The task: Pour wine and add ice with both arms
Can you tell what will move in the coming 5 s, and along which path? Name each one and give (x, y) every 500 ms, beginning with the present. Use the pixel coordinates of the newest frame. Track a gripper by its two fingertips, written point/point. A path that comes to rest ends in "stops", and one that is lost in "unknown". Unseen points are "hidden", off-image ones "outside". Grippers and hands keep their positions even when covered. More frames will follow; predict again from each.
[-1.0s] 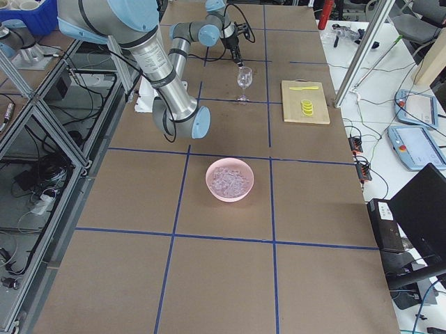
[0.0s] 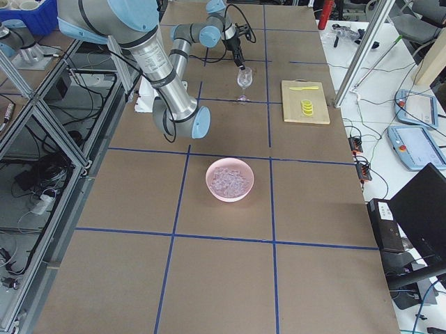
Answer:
robot's right gripper: (243, 63)/(243, 70) (242, 61)/(243, 72) (252, 73)/(254, 84) (263, 107)/(270, 120) (261, 150)/(270, 166) (240, 200)/(245, 221) (231, 217)/(232, 241) (232, 216)/(233, 240) (234, 214)/(234, 238) (234, 214)/(233, 238) (231, 217)/(229, 241)

